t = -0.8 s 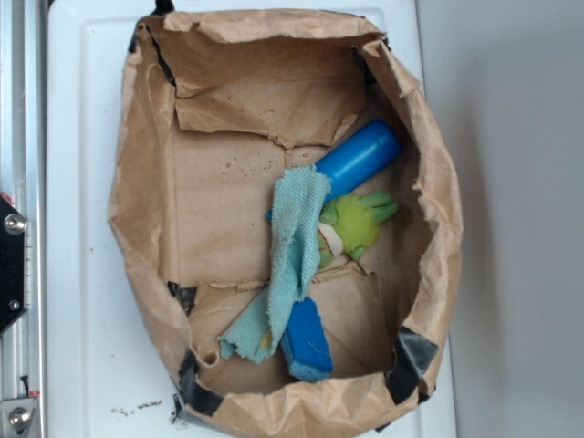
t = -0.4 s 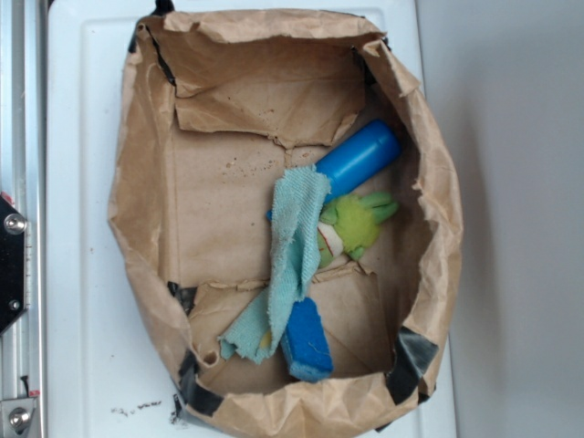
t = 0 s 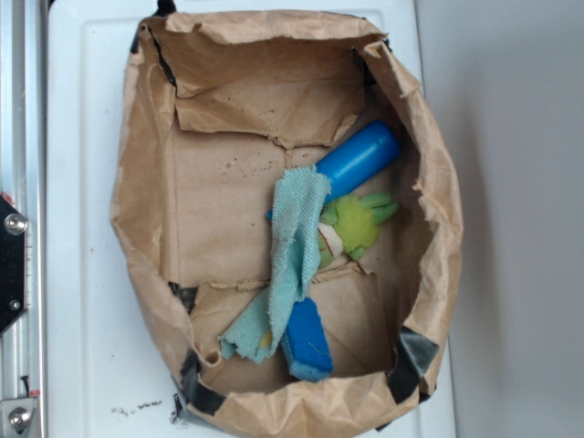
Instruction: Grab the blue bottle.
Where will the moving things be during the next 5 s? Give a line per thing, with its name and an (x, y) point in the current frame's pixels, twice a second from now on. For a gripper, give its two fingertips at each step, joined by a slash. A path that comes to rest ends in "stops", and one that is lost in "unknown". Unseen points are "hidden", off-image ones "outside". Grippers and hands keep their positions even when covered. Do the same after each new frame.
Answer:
black robot gripper: outside outside outside outside (109, 227)/(116, 100) (224, 249)/(234, 125) (309, 257)/(300, 137) (343, 247)/(293, 137) (342, 248)/(291, 138) (336, 257)/(287, 154) (354, 240)/(301, 151)

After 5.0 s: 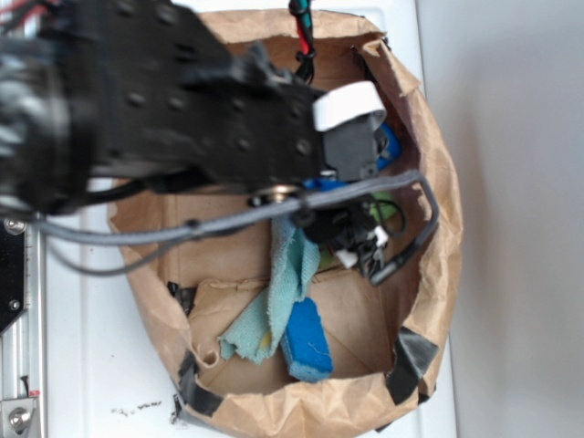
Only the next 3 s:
blue bottle: (339, 170) (339, 170) (339, 170) hidden hidden (320, 180) (283, 198)
green plush toy: (350, 228) (350, 228) (350, 228) hidden hidden hidden (281, 269)
teal cloth: (283, 265) (283, 265) (283, 265) (283, 265) (279, 267) (263, 282) (235, 308)
blue sponge: (306, 339) (306, 339) (306, 339) (306, 339) (304, 339) (293, 345) (274, 356)
black robot gripper: (354, 240)/(301, 151) (386, 207)/(330, 135) (388, 203)/(328, 132) (378, 212)/(323, 144) (367, 219)/(316, 154) (345, 230)/(297, 164) (308, 248)/(263, 175)

